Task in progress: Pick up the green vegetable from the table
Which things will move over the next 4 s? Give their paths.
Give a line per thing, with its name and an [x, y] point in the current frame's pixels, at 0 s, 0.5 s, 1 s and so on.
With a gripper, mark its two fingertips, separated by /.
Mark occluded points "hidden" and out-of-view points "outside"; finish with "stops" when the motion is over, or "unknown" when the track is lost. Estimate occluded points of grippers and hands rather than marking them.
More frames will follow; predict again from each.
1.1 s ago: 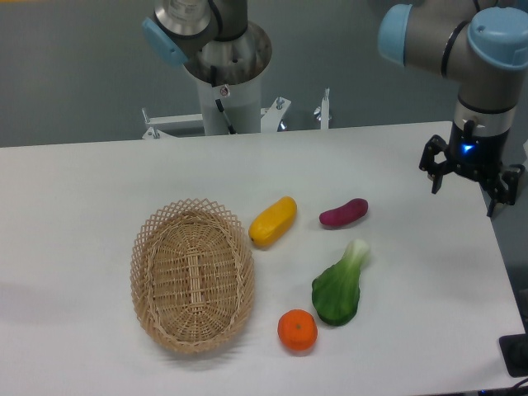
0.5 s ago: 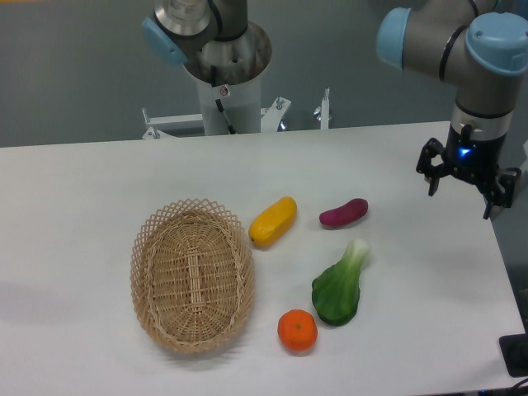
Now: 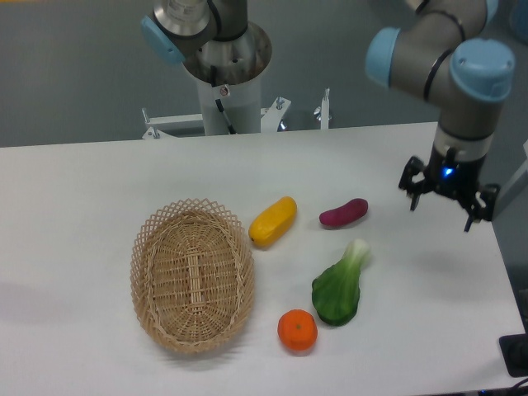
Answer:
green bok choy: [339, 288] [339, 288] [339, 288] [339, 288] [343, 289] [349, 290] [364, 293] [374, 297] [347, 306]
gripper: [463, 222]/[415, 203] [424, 254]/[381, 235] [383, 261]/[345, 239] [374, 261]/[338, 240] [365, 259]/[351, 251] [370, 258]/[360, 252] [409, 259]/[397, 253] [413, 255]/[399, 250] [370, 269]/[356, 264]

